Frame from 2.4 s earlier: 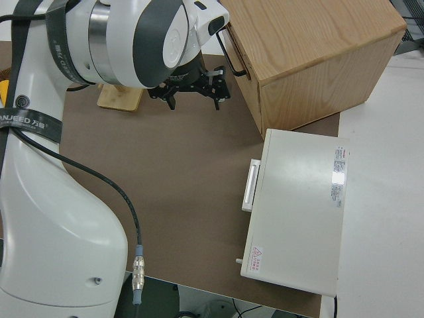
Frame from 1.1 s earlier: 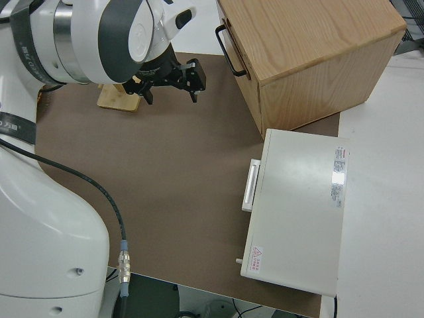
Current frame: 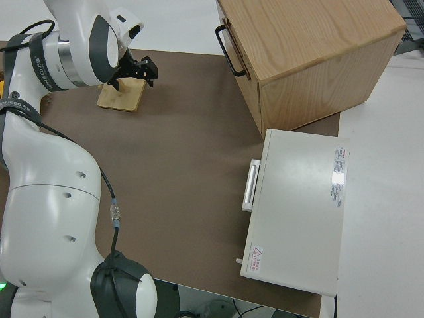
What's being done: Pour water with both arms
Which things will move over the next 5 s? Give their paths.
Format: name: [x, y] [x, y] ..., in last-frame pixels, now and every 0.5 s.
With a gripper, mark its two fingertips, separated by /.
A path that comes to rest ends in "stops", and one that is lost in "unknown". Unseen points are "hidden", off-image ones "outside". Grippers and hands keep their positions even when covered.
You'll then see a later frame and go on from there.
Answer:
pink mug: hidden hidden hidden hidden hidden hidden hidden hidden hidden [144, 62] [148, 76]
robot's right gripper: [151, 84]/[120, 87] [142, 73]/[113, 77] [140, 69]/[113, 73] [140, 61]/[116, 65] [137, 57]/[121, 60] [131, 58]/[127, 59] [129, 58]/[128, 58] [131, 57]/[130, 58] [142, 57]/[141, 57] [161, 53]/[160, 54] [165, 63]/[164, 64]

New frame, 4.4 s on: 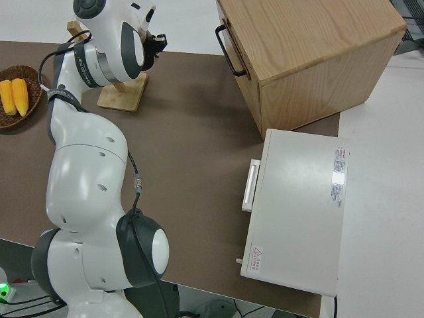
pink mug: [143, 59] [147, 73] [139, 94] [111, 123] [77, 142] [54, 148] [49, 151] [51, 150] stops
robot's right gripper: [157, 54]/[156, 54] [167, 60]/[165, 60] [162, 95]/[161, 95] [132, 130]/[131, 130] [82, 148]/[81, 147] [58, 152]/[57, 152] [53, 159]/[52, 159] [57, 158]/[46, 153] [58, 151]/[36, 139] [75, 125]/[51, 116] [127, 103]/[98, 103]

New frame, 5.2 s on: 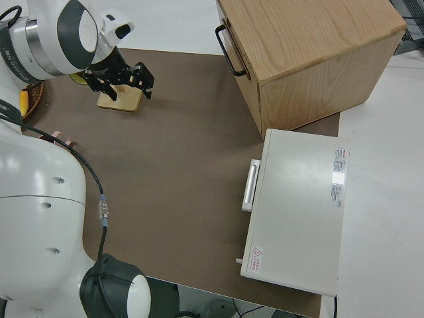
white bottle: hidden [5, 166] [12, 165] [16, 164] [14, 161] [11, 159] [11, 157] [11, 155] [11, 153] [11, 151] [11, 149]
robot's left gripper: outside [8, 170]/outside [20, 175]/[5, 171] [26, 171]/[12, 168] [28, 177]/[13, 173] [26, 177]/[11, 172] [23, 174]/[7, 170] [23, 174]/[7, 170] [23, 172]/[7, 168] [24, 168]/[8, 165] [26, 166]/[10, 163]
robot's right gripper: [148, 96]/[117, 98] [191, 88]/[156, 91] [216, 94]/[179, 96] [218, 103]/[180, 104] [210, 100]/[171, 103] stops

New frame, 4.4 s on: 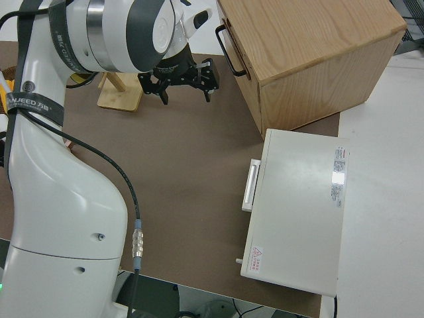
robot's left gripper: [23, 169]/[7, 166] [27, 165]/[11, 162] [20, 161]/[4, 160] outside outside outside outside outside outside outside outside

